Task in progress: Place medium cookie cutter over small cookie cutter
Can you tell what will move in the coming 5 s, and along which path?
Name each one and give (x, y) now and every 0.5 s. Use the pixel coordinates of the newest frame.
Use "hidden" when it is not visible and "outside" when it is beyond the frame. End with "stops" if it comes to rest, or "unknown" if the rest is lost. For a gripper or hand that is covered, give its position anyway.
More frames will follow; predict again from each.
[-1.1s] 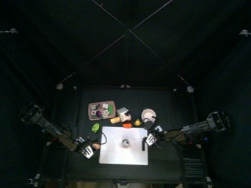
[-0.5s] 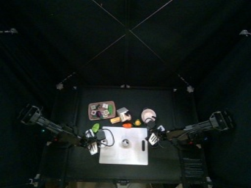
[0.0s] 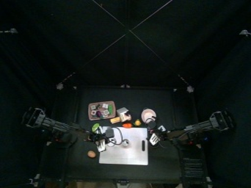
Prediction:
brown egg: (91, 154) (88, 162) (86, 178) hidden hidden hidden hidden hidden hidden hidden hidden
medium metal cookie cutter: (110, 142) (113, 145) (114, 146) (117, 145) (122, 144) (125, 143) stops
robot's left gripper: (108, 141) (112, 143) (112, 144) (118, 142) (123, 142) (126, 141) (126, 142) (126, 139) stops

